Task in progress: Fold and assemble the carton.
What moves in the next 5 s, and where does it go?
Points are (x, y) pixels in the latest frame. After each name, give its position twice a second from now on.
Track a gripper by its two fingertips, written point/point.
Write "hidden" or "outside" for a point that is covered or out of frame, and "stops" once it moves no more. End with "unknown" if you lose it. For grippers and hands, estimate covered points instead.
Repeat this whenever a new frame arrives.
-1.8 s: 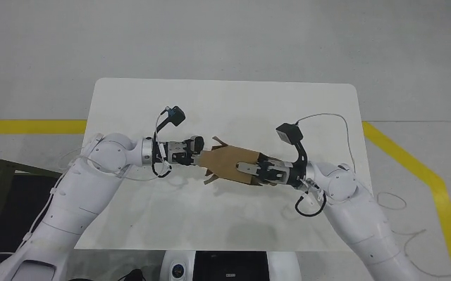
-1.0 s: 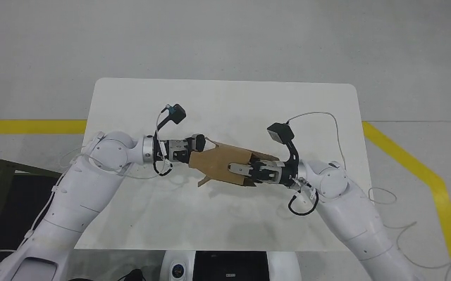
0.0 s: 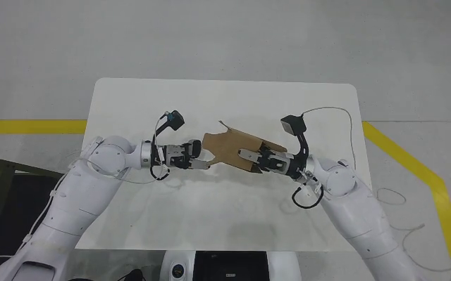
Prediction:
brown cardboard carton: (241, 150) (233, 157) (228, 160) (226, 166) (225, 174) (224, 180) (224, 176) (226, 173) (237, 172) stops
robot's left gripper: (201, 148)/(209, 167) (200, 145)/(208, 164) (203, 146)/(210, 166) (199, 143)/(207, 161) (193, 134)/(203, 150) (198, 139)/(206, 156) (202, 145)/(209, 163) (203, 144)/(210, 163) (193, 135)/(201, 151) (200, 142)/(207, 166) (199, 144)/(207, 167)
robot's right gripper: (238, 152)/(238, 152) (231, 157)/(231, 157) (224, 164)/(224, 164) (228, 167)/(228, 167) (223, 191)/(223, 191) (222, 182)/(222, 181) (222, 176)/(222, 176) (221, 175)/(221, 175) (236, 173)/(236, 173) (235, 172)/(235, 172) (230, 172)/(230, 172)

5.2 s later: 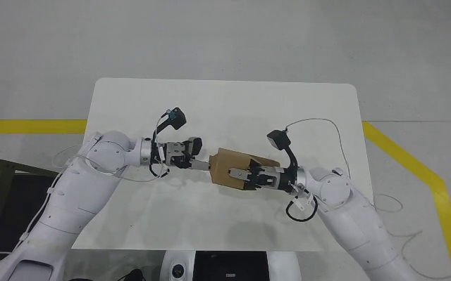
brown cardboard carton: (237, 170) (234, 169) (231, 169) (233, 174) (234, 173) (233, 166) (232, 160) (236, 160) (241, 167) (238, 166) (228, 155)
robot's left gripper: (201, 145)/(209, 168) (205, 146)/(212, 169) (207, 148)/(214, 170) (200, 143)/(208, 164) (188, 122)/(196, 152) (194, 124)/(203, 169) (193, 130)/(200, 178) (193, 130)/(200, 179) (201, 136)/(206, 187) (203, 146)/(202, 195) (203, 145)/(201, 193)
robot's right gripper: (228, 172)/(228, 171) (223, 171)/(223, 171) (221, 171)/(221, 171) (225, 174)/(225, 173) (225, 174)/(225, 174) (224, 165)/(224, 165) (223, 154)/(223, 154) (231, 162)/(230, 160) (235, 170)/(234, 168) (226, 165)/(227, 163) (215, 153)/(216, 152)

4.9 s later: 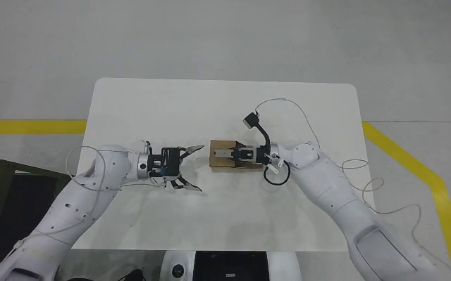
robot's left gripper: (203, 145)/(201, 193) (206, 143)/(207, 188) (208, 132)/(212, 175) (213, 131)/(216, 173) (214, 133)/(216, 173) (213, 133)/(216, 172) (215, 136)/(217, 170) (210, 128)/(214, 170) (211, 130)/(214, 172) (214, 136)/(216, 165) (211, 132)/(214, 161)
robot's right gripper: (216, 153)/(217, 152) (216, 155)/(216, 154) (212, 155)/(213, 155) (212, 155)/(213, 155) (213, 156)/(214, 156) (217, 159)/(218, 158) (221, 162)/(221, 160) (216, 160)/(216, 158) (209, 159)/(210, 157) (212, 156)/(213, 155) (228, 155)/(228, 154)

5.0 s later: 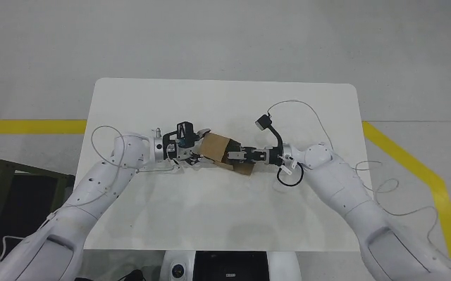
robot's left gripper: (211, 132)/(214, 161) (208, 125)/(214, 162) (206, 122)/(213, 164) (209, 126)/(216, 167) (212, 128)/(217, 170) stops
robot's right gripper: (228, 155)/(228, 154) (236, 165)/(236, 165) (232, 178)/(232, 178) (229, 169)/(229, 169) (230, 160)/(230, 160) (226, 156)/(226, 156) (226, 154)/(226, 154) (242, 153)/(242, 153) (237, 148)/(237, 148) (225, 152)/(225, 152) (226, 150)/(226, 150)

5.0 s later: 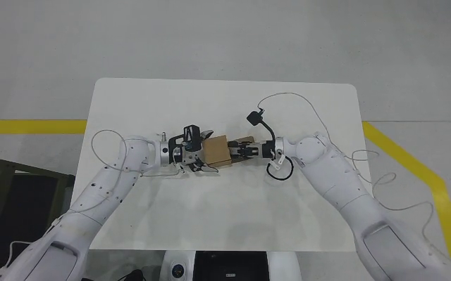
robot's right gripper: (226, 150)/(226, 150) (246, 146)/(249, 145) (252, 150)/(257, 148) (243, 147)/(247, 145) (232, 145)/(235, 143) (229, 145)/(231, 144) (229, 144)/(230, 144) (228, 147)/(230, 146) (229, 148)/(232, 147) (224, 149)/(227, 147) (221, 149)/(224, 148)

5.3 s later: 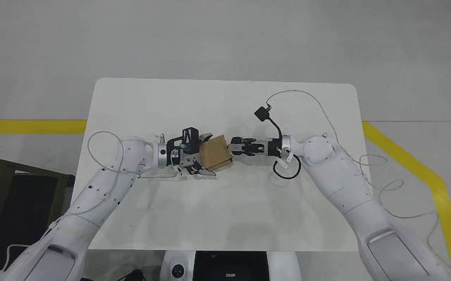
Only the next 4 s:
robot's left gripper: (212, 135)/(215, 176) (213, 134)/(216, 176) (212, 134)/(215, 176) (206, 128)/(211, 170) (178, 108)/(191, 149) (150, 96)/(171, 132) (127, 86)/(153, 120) (123, 84)/(150, 118) (123, 84)/(150, 118)
robot's right gripper: (227, 147)/(230, 145) (231, 149)/(231, 149) (223, 151)/(223, 151) (230, 144)/(231, 144) (242, 150)/(249, 136) (270, 159)/(286, 127) (296, 146)/(325, 112) (299, 142)/(329, 107) (299, 142)/(329, 107)

